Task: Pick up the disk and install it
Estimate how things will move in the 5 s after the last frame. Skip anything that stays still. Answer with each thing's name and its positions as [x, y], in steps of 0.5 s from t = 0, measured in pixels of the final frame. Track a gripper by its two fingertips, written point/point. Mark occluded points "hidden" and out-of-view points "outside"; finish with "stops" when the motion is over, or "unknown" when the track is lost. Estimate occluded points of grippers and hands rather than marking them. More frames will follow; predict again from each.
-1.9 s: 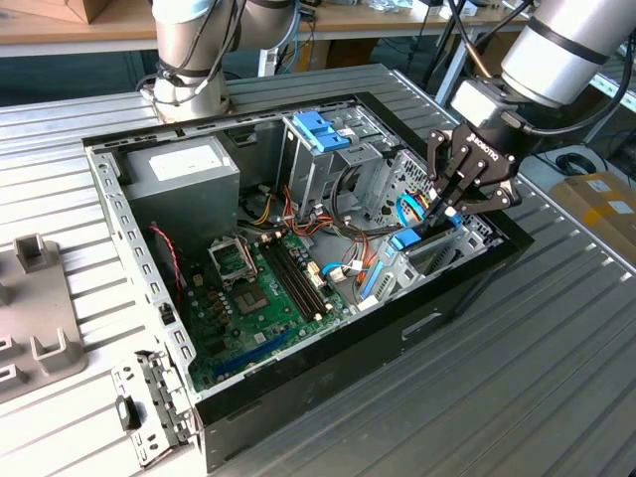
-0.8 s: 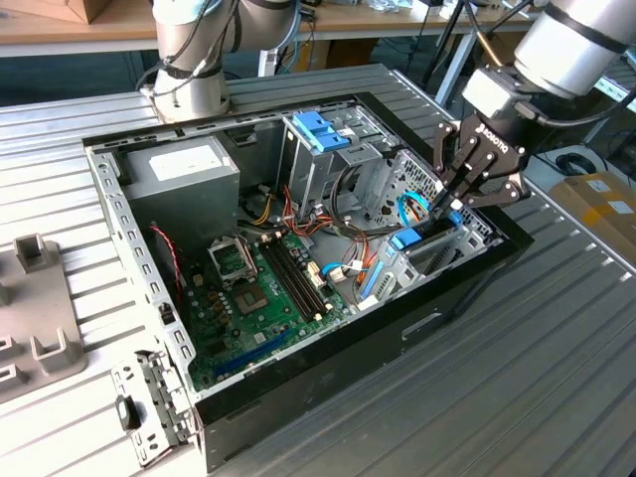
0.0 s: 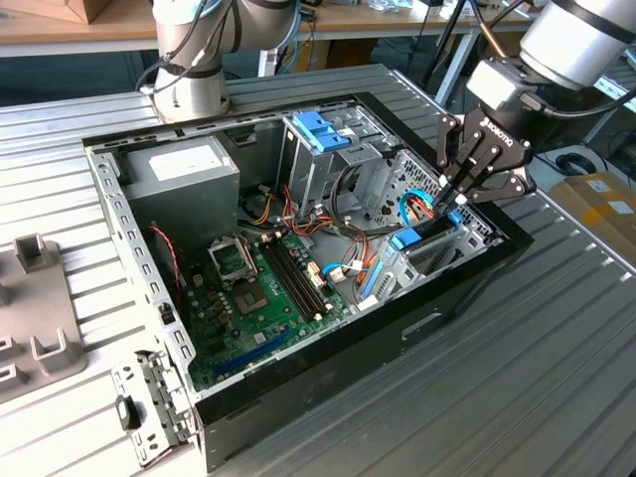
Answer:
gripper: [443, 203]/[446, 207] [440, 205]/[443, 209] [438, 206]/[441, 210] [437, 208]/[440, 212] stops

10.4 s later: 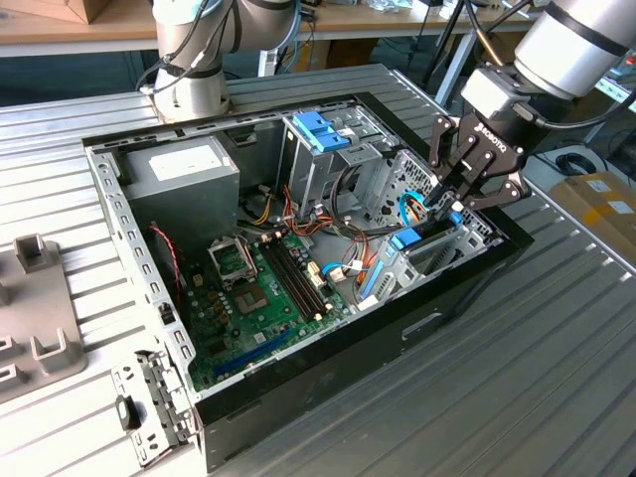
gripper: [433, 202]/[443, 213] [433, 202]/[443, 213] [430, 203]/[441, 215] [425, 205]/[435, 217] [423, 206]/[433, 218] [423, 206]/[433, 218] [424, 208]/[432, 216] [426, 210]/[429, 214] stops

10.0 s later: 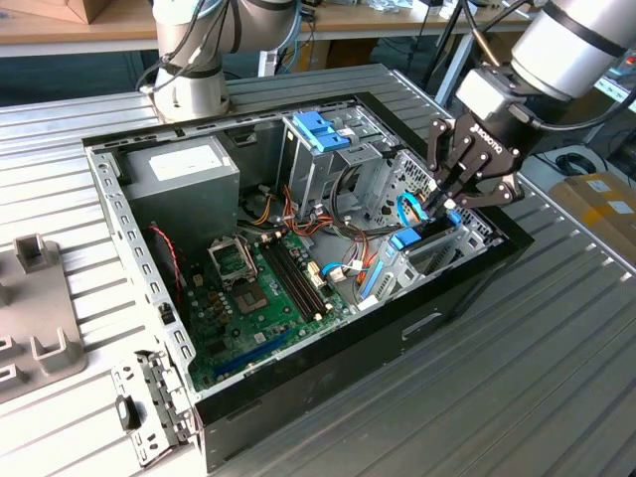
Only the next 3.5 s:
gripper: [431, 204]/[437, 212] [440, 204]/[440, 204] [450, 199]/[451, 200] [459, 196]/[459, 196] [461, 195]/[461, 195] [464, 195]/[464, 195] stops

